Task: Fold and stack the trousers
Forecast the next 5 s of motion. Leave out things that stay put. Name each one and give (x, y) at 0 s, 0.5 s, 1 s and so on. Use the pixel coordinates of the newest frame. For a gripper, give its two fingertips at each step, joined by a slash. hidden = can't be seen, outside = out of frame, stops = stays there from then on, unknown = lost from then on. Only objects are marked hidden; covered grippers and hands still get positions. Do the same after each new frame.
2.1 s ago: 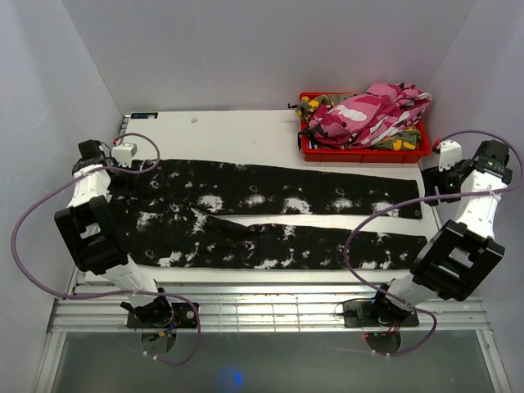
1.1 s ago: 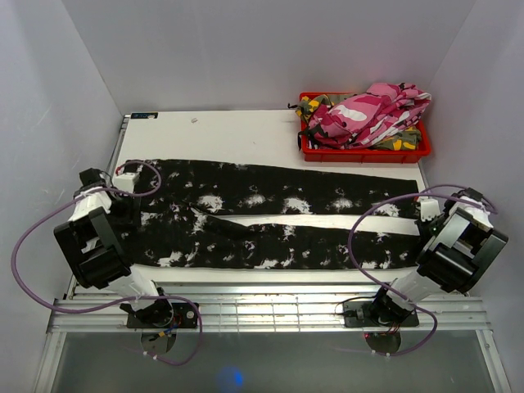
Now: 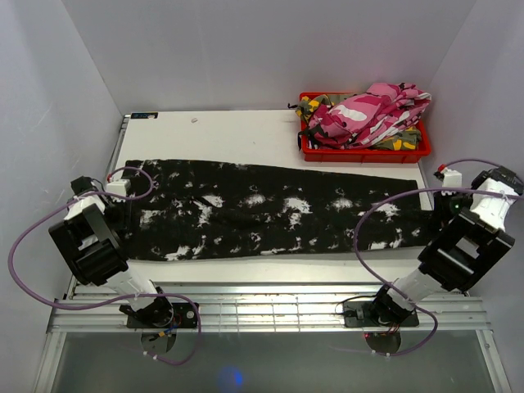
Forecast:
black and white patterned trousers: (255, 210) (251, 215) (251, 215) (251, 219) (251, 223) stops
robot's left gripper: (120, 230)/(132, 230) (118, 230)/(132, 231) (113, 203)/(127, 206) (141, 196)/(152, 197) (141, 208)/(152, 210) (134, 202)/(148, 205) (128, 164)/(139, 170) (137, 163)/(142, 170) (144, 175)/(145, 176) stops
robot's right gripper: (431, 229)/(431, 229) (417, 264)/(438, 258) (409, 229)/(424, 223) (382, 208)/(395, 205) (395, 223)/(409, 218) (391, 251)/(401, 246) (389, 241)/(400, 235) (397, 195)/(413, 182) (392, 187)/(405, 174) (394, 187)/(398, 180) (404, 179)/(404, 179)

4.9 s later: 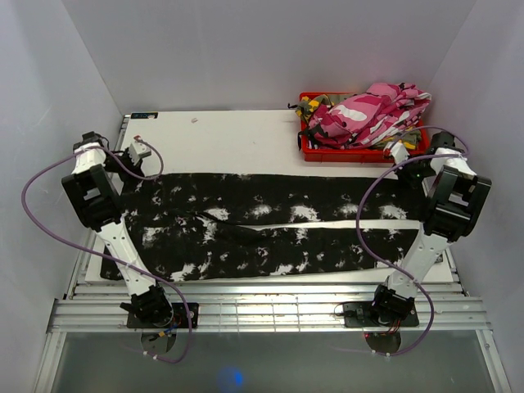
black and white patterned trousers: (253, 225) (257, 225) (257, 225) (257, 224) (240, 214) (235, 214) (235, 214) (236, 217) stops
robot's left gripper: (144, 177)/(144, 177) (131, 165)/(138, 177) (139, 169)/(144, 179) (142, 176)/(142, 176) (109, 162)/(109, 162) (119, 179)/(119, 179) (116, 178)/(116, 178) (116, 179)/(116, 179) (118, 180)/(118, 180) stops
robot's right gripper: (400, 183)/(400, 183) (408, 172)/(408, 172) (409, 175)/(409, 175) (411, 172)/(411, 172) (445, 164)/(445, 164) (408, 182)/(412, 178) (378, 192)/(380, 190) (385, 208)/(385, 208) (403, 190)/(415, 173) (389, 191)/(399, 176) (387, 191)/(387, 191)

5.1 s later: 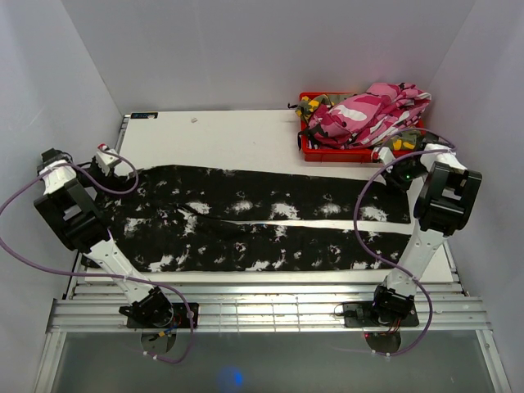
black and white patterned trousers: (237, 220) (249, 220) (249, 241) (249, 257) (251, 243) (254, 221) (262, 215) (257, 209) (255, 227) stops
robot's left gripper: (121, 180)/(121, 180) (116, 170)/(116, 170) (92, 207)/(92, 207) (106, 268)/(106, 268) (119, 249)/(119, 249) (120, 211)/(120, 211) (115, 185)/(115, 185) (113, 169)/(113, 169) (122, 243)/(122, 243) (92, 225)/(106, 243) (129, 213)/(139, 230)
robot's right gripper: (388, 192)/(388, 191) (412, 170)/(412, 170) (426, 213)/(426, 213) (417, 271)/(417, 271) (415, 256)/(415, 255) (420, 223)/(421, 222) (423, 199)/(423, 199) (428, 164)/(428, 164) (427, 223)/(427, 223) (440, 231)/(454, 208) (439, 215)/(454, 193)

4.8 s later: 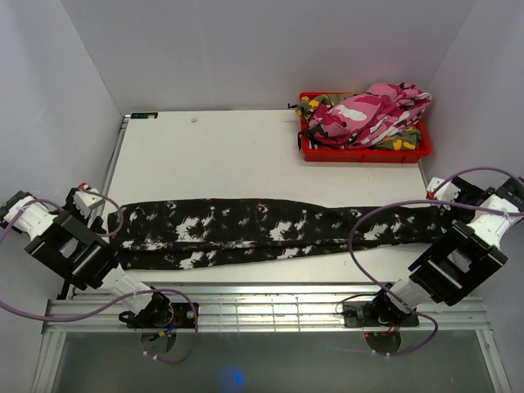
black and white patterned trousers: (255, 231) (255, 231) (250, 221) (254, 220) (259, 219) (251, 221) (250, 221) (257, 216) (272, 212) stops
robot's left gripper: (93, 212)/(107, 230) (139, 232)/(146, 240) (122, 209)/(131, 222) (121, 209)/(131, 222) (121, 209)/(131, 222) (126, 204)/(137, 219) (120, 216)/(128, 228) (132, 218)/(138, 229) (144, 208)/(150, 220) (141, 205)/(145, 222) (145, 214)/(148, 227)
robot's right gripper: (443, 222)/(458, 197) (426, 224)/(443, 210) (412, 217)/(428, 214) (406, 213)/(407, 213) (419, 198)/(419, 198) (409, 205)/(430, 197) (311, 222)/(313, 207) (300, 232)/(302, 221) (312, 219)/(315, 208) (254, 222)/(254, 210) (249, 229)/(249, 222)

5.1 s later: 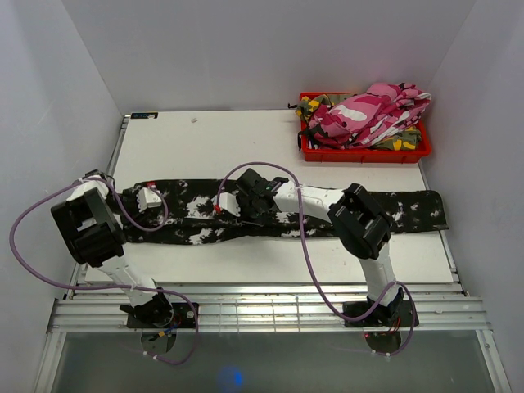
black and white patterned trousers: (272, 211) (271, 210) (271, 209) (270, 209) (266, 215) (268, 219) (267, 204) (267, 202) stops
robot's left gripper: (145, 215)/(147, 225) (144, 214)/(144, 216) (143, 213)/(143, 218) (138, 205)/(138, 205) (127, 208)/(127, 208) (145, 249)/(145, 249) (146, 226)/(146, 226) (147, 220)/(147, 220) (145, 215)/(145, 215) (137, 198)/(137, 198) (151, 237)/(151, 237)
robot's right gripper: (249, 225)/(249, 223) (248, 220)/(248, 217) (254, 218)/(254, 216) (252, 214)/(252, 214) (250, 205)/(250, 205) (260, 231)/(260, 231) (262, 209)/(266, 189) (208, 217)/(208, 216) (197, 225)/(197, 225) (197, 220)/(197, 219) (199, 217)/(199, 217)

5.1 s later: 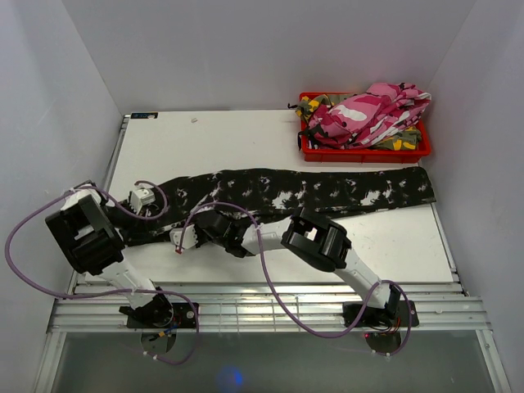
robot's left gripper: (151, 238)/(151, 238) (151, 238)/(151, 238) (148, 238)/(148, 238) (144, 236)/(144, 236) (144, 236)/(144, 236) (144, 236)/(144, 236) (144, 236)/(144, 236) (143, 235)/(143, 235) (140, 232)/(140, 232) (134, 228)/(134, 228) (135, 232)/(136, 233)
robot's right gripper: (199, 218)/(199, 218) (211, 234)/(208, 227) (249, 207)/(248, 200) (260, 217)/(258, 209) (265, 217)/(263, 209) (272, 216)/(269, 207) (276, 219)/(274, 209) (280, 213)/(280, 213) (283, 213)/(283, 213) (280, 221)/(280, 220) (280, 223)/(279, 221)

